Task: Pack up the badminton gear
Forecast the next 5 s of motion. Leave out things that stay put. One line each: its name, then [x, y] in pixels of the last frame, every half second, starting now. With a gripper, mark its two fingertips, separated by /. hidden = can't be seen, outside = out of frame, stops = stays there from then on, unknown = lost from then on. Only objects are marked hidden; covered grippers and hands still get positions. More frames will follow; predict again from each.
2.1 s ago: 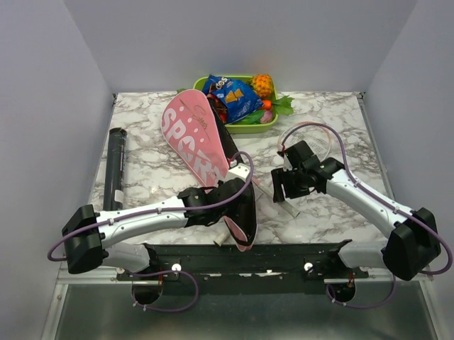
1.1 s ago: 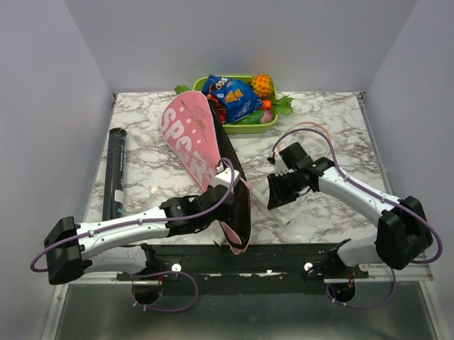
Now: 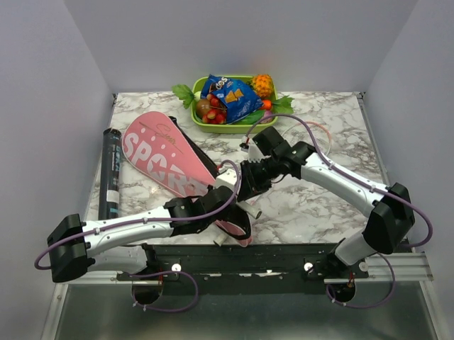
pink racket bag: [177, 169] [181, 167] [189, 162] [185, 160] [190, 162] [195, 169] [193, 171] stops
pink badminton racket with white grip: [279, 175] [279, 175] [279, 175] [279, 177] [279, 177] [280, 177] [282, 177] [285, 177] [288, 176] [289, 166] [278, 179]
robot's left gripper: [228, 204]/[228, 204] [225, 208]/[225, 208] [221, 210]/[221, 210] [212, 211]/[212, 211] [214, 210]/[214, 210] [214, 211]/[214, 211] [206, 213]/[206, 213] stops
robot's right gripper: [239, 198]/[241, 198] [235, 206]/[237, 205] [230, 212]/[231, 212] [212, 216]/[212, 216] [206, 216]/[209, 217] [245, 168]/[256, 170] [270, 184]/[282, 186] [276, 183]/[276, 183] [292, 180]/[292, 180] [301, 171]/[301, 171] [281, 192]/[281, 192]

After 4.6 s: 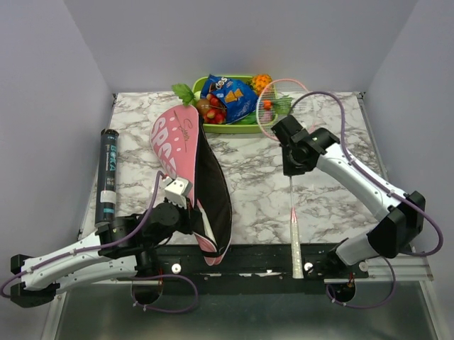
pink racket bag: [192, 172] [193, 172] [191, 172] [185, 172] [180, 172] [171, 176] [167, 179] [172, 179] [181, 178] [186, 178] [186, 178]
pink badminton racket with white grip: [289, 163] [274, 185] [252, 193] [225, 183] [197, 174] [186, 175] [183, 178] [186, 179] [194, 180] [199, 181] [199, 181]
robot's left gripper: [201, 213]/[201, 213] [204, 212]/[204, 212] [203, 212]/[203, 212] [202, 212]/[202, 212] [202, 212]/[202, 212] [205, 212]/[205, 212] [207, 213]/[207, 213] [210, 214]/[210, 214] [215, 216]/[215, 216] stops
robot's right gripper: [291, 174]/[291, 174] [277, 196]/[277, 196] [264, 204]/[264, 204] [239, 197]/[239, 197] [200, 178]/[200, 178] [191, 182]/[191, 182] [182, 185]/[182, 185] [205, 187]/[213, 184] [245, 196]/[254, 191] [246, 216]/[251, 213] [237, 225]/[242, 223]

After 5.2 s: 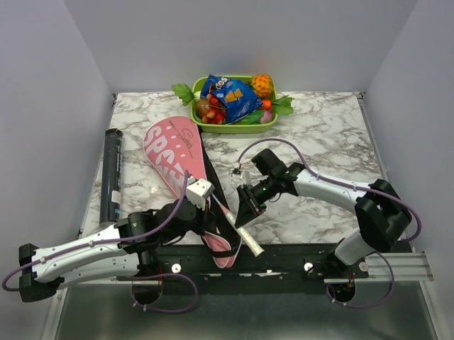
pink racket bag: [186, 178] [176, 178] [178, 175] [179, 171] [180, 167] [185, 159] [189, 169] [192, 177] [190, 178] [191, 178] [192, 172]
pink badminton racket with white grip: [198, 181] [185, 177] [182, 176] hidden hidden hidden hidden [194, 181] [190, 181] [191, 181] [192, 176]
robot's left gripper: [216, 216]/[216, 216] [215, 215]/[215, 215] [211, 215]/[211, 215] [210, 218]/[210, 218] [206, 223]/[206, 223] [203, 224]/[203, 224] [209, 227]/[209, 227] [202, 231]/[202, 231] [200, 232]/[200, 232] [200, 229]/[200, 229] [195, 226]/[195, 226]
robot's right gripper: [236, 226]/[238, 225] [221, 213]/[223, 214] [214, 216]/[216, 216] [208, 222]/[209, 222] [199, 225]/[200, 226] [194, 225]/[196, 226] [191, 214]/[198, 215] [206, 203]/[217, 201] [227, 176]/[240, 176] [215, 179]/[225, 181] [202, 176]/[202, 176]

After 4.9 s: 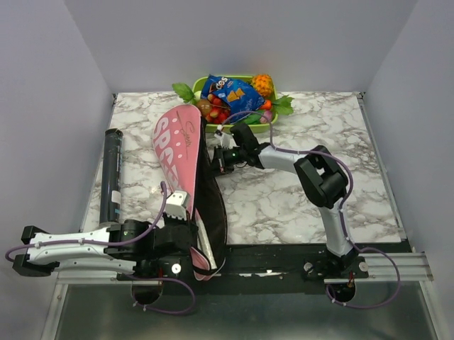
pink racket bag: [190, 178] [201, 148] [220, 156] [241, 174] [252, 176] [255, 170] [253, 169] [254, 157] stops
pink badminton racket with white grip: [190, 181] [200, 151] [221, 156] [246, 170] [257, 171] [259, 167] hidden hidden hidden hidden hidden
pink badminton racket with white grip: [187, 181] hidden hidden [252, 172] [256, 170] hidden hidden hidden hidden hidden hidden
robot's left gripper: [197, 227]/[197, 227] [194, 205]/[194, 205] [186, 181]/[186, 181] [197, 182]/[197, 182] [209, 181]/[209, 181] [204, 180]/[204, 180] [201, 182]/[201, 182] [181, 176]/[193, 183] [218, 167]/[232, 176] [220, 165]/[234, 172] [221, 152]/[234, 159]
robot's right gripper: [205, 178]/[205, 178] [197, 140]/[197, 140] [245, 142]/[245, 142] [266, 163]/[266, 163] [271, 180]/[271, 180] [253, 179]/[262, 182] [284, 174]/[297, 178] [305, 168]/[317, 173] [305, 174]/[314, 178] [294, 177]/[301, 180] [294, 177]/[300, 181]

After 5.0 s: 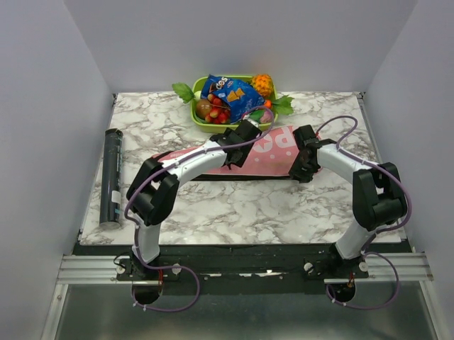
pink racket bag: [253, 157] [254, 157] [254, 157] [254, 156] [255, 156] [255, 156] [255, 156] [247, 155] [239, 154] [251, 156] [262, 159]
robot's left gripper: [221, 152]/[235, 159] [212, 155]/[224, 159] [212, 156]/[225, 161] [212, 156]/[225, 161] [212, 157]/[225, 162] [212, 157]/[225, 162] [213, 158]/[225, 163] [213, 158]/[224, 162] [210, 155]/[223, 160] [194, 149]/[209, 152] [198, 174]/[210, 177]
robot's right gripper: [294, 177]/[300, 181] [295, 178]/[300, 181] [294, 182]/[302, 186] [295, 178]/[303, 182] [302, 178]/[307, 181] [303, 177]/[303, 177] [298, 177]/[298, 177] [262, 184]/[262, 184] [264, 183]/[264, 183] [296, 168]/[296, 168] [306, 162]/[306, 162]

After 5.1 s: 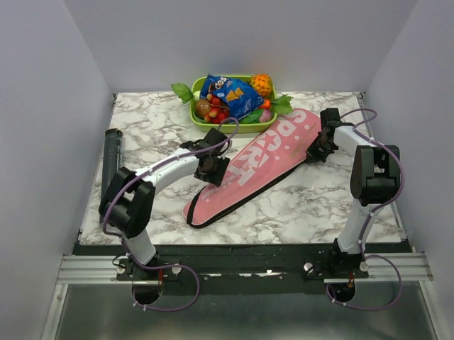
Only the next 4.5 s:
robot's left gripper: [207, 181]/[219, 185] [204, 196]/[216, 201] [209, 198]/[221, 203] [212, 199]/[221, 203] [217, 197]/[227, 201] [218, 197]/[227, 200] [213, 194]/[224, 197] [205, 185]/[215, 187] stops
robot's right gripper: [306, 162]/[306, 162] [306, 162]/[306, 162] [304, 161]/[304, 161] [274, 179]/[274, 179] [232, 218]/[232, 218] [239, 204]/[249, 205] [280, 182]/[292, 183] [284, 181]/[294, 180] [280, 180]/[288, 179] [282, 179]/[282, 179]

